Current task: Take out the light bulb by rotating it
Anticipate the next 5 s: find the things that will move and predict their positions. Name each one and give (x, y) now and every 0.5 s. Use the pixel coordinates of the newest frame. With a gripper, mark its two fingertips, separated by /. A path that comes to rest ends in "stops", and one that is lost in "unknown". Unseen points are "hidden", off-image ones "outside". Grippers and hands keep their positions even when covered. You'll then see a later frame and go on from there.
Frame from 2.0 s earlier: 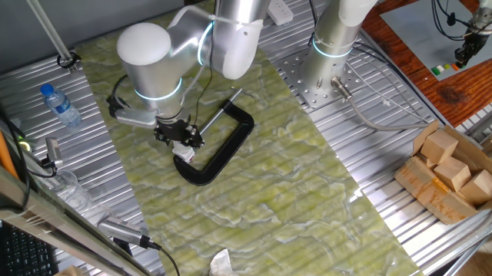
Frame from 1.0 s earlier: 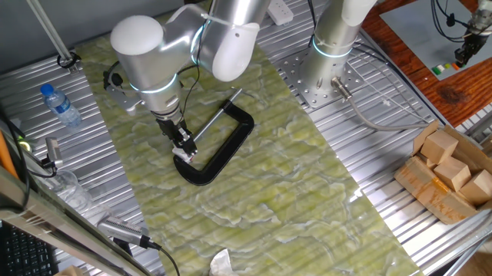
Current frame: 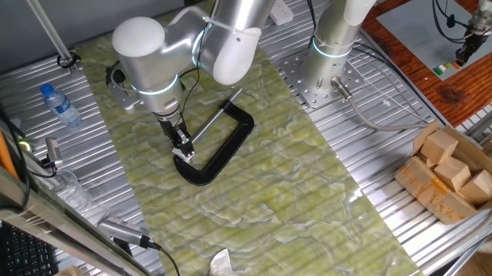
left gripper: (178, 142)/(185, 152) (176, 143)/(186, 151) (175, 143)/(188, 150) (173, 145)/(189, 148) (173, 146)/(189, 145) (174, 148)/(189, 143) (175, 150)/(190, 142) (171, 149)/(192, 142) (169, 147)/(193, 145) (170, 144)/(192, 150) (172, 141)/(190, 153)

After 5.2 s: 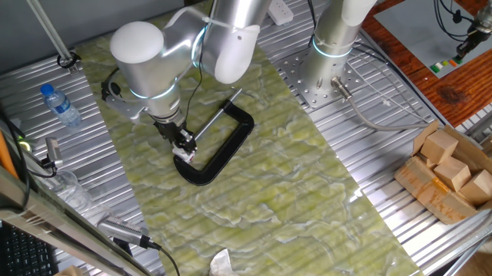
left gripper: (173, 140)/(189, 154) (175, 141)/(188, 153) (177, 142)/(186, 152) (177, 142)/(186, 152) (176, 143)/(188, 152) (174, 144)/(189, 149) (172, 146)/(189, 146) (173, 147)/(189, 143) (173, 149)/(188, 142) stops

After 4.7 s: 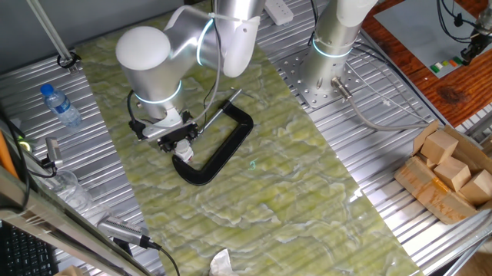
left gripper: (175, 150)/(188, 140) (175, 150)/(188, 140) (175, 150)/(188, 140) (172, 152)/(190, 139) (169, 151)/(191, 141) (168, 147)/(191, 147) (170, 143)/(189, 151) (172, 140)/(186, 153) (175, 140)/(184, 153) stops

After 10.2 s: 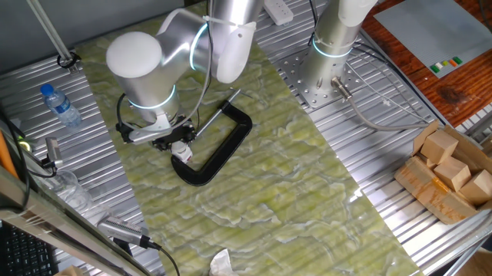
left gripper: (171, 150)/(185, 142) (170, 150)/(186, 142) (169, 150)/(187, 142) (167, 150)/(188, 143) (166, 146)/(188, 148) (168, 143)/(187, 150) (170, 140)/(185, 151) (172, 140)/(183, 151) stops

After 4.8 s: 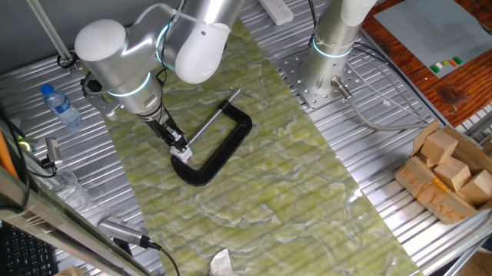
right gripper: outside (487, 57)/(490, 61) (483, 56)/(487, 59) (481, 55)/(485, 58) (481, 54)/(485, 57) (480, 54)/(485, 57) (479, 54)/(484, 57) (474, 53)/(478, 56) (467, 53)/(471, 56) (461, 52)/(465, 55) (458, 52)/(463, 55)

